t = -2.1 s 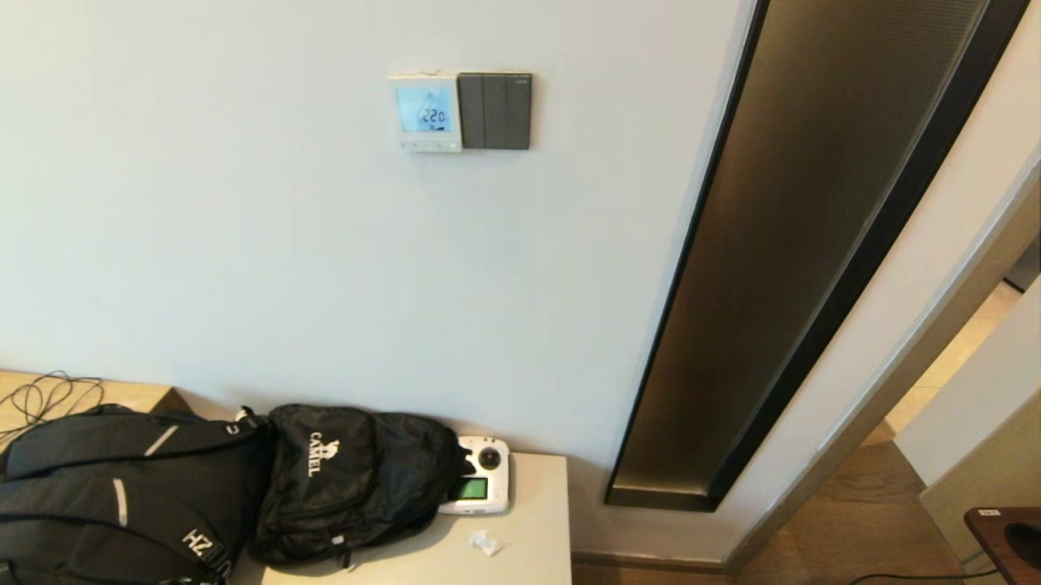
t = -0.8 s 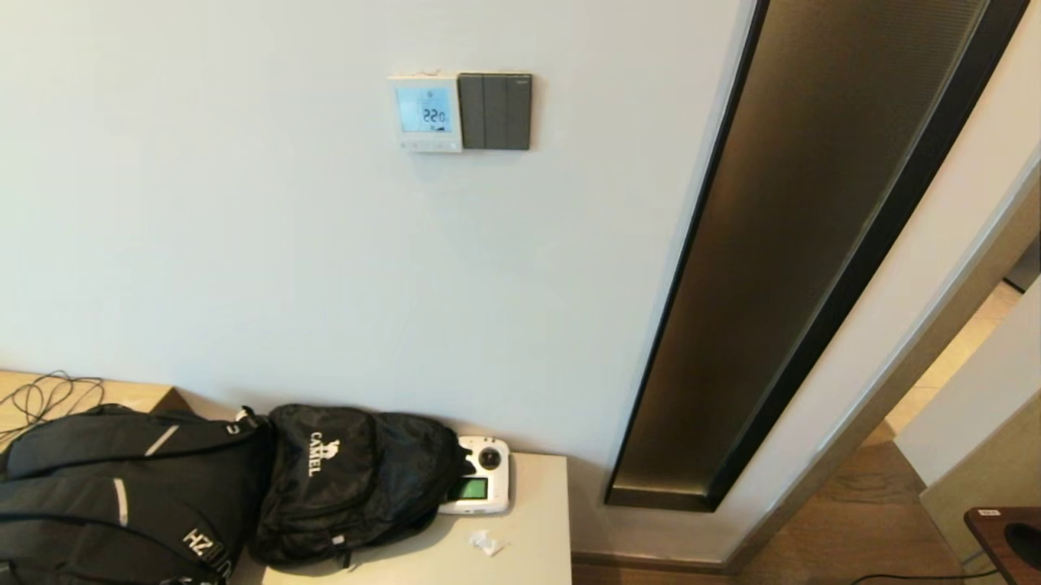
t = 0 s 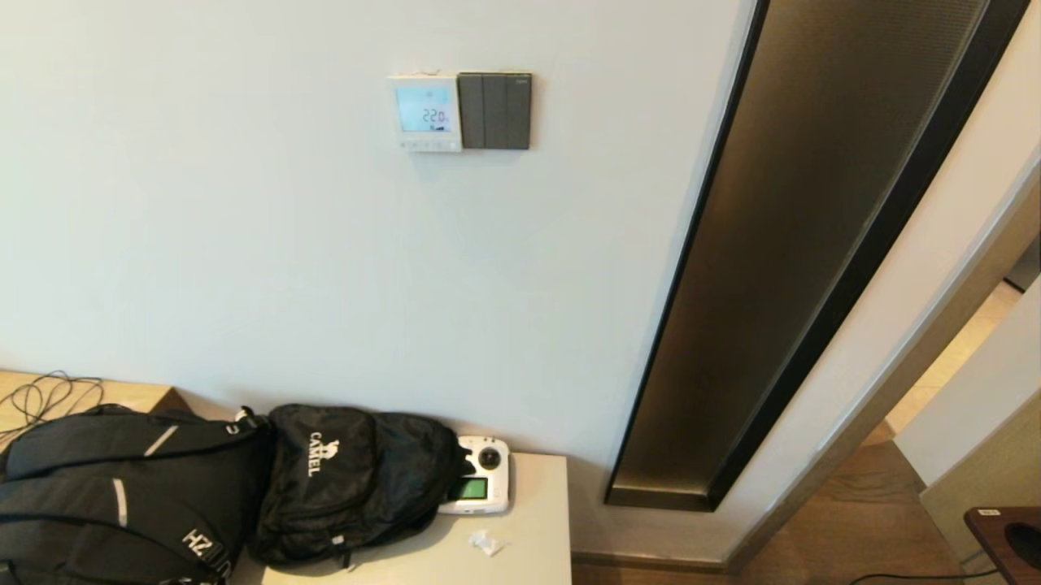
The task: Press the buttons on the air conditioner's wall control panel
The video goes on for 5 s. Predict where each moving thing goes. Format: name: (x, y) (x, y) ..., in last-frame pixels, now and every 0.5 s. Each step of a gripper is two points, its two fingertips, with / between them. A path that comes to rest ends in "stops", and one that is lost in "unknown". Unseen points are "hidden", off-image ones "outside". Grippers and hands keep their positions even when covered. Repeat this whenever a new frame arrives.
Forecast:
robot's left gripper: outside (168, 145)/(170, 145) (351, 117)/(353, 116) (409, 86)/(411, 85) (453, 125)/(454, 125) (464, 138)/(466, 138) (470, 136)/(471, 135) (462, 138)/(463, 138) (455, 139)/(456, 138) stops

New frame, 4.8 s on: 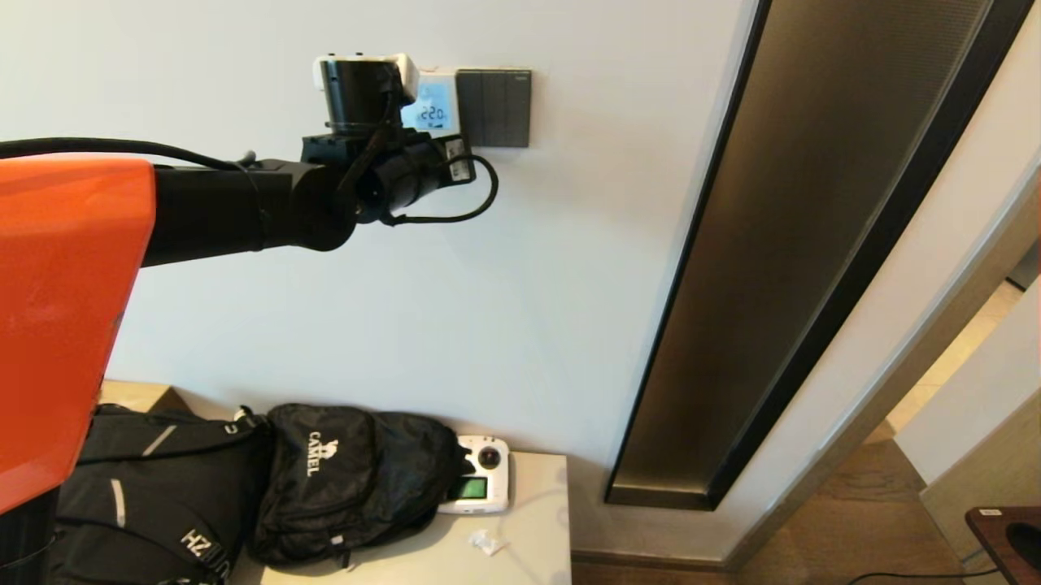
robot's left gripper: (455, 143)/(456, 142) (450, 134)/(451, 134) (448, 117)/(450, 117) (452, 128)/(453, 127) (453, 135)/(455, 135) (452, 135)/(453, 135) (447, 122)/(449, 122) (388, 131)/(389, 131) (103, 223)/(106, 223) outside outside

